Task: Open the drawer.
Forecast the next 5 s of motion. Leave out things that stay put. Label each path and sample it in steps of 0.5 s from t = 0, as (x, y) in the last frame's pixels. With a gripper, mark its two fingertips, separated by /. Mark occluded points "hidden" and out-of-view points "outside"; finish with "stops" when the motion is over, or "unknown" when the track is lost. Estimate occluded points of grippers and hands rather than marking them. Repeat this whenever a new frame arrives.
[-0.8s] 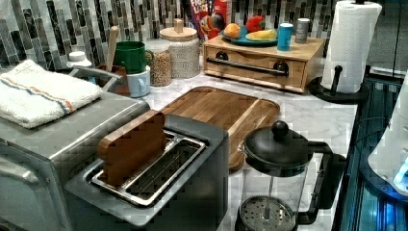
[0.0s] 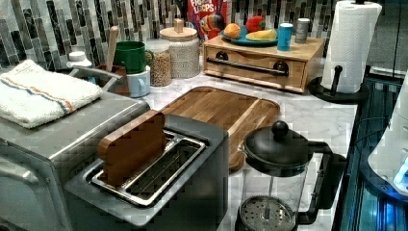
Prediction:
black robot gripper: outside (191, 30)/(216, 22) (209, 40)/(229, 31) (215, 54)/(233, 43) (223, 64)/(238, 53) (230, 69)/(244, 57) (231, 73)/(246, 62) (231, 81)/(246, 70) (231, 83)/(248, 73) (228, 85)/(246, 75) (220, 90)/(240, 80)

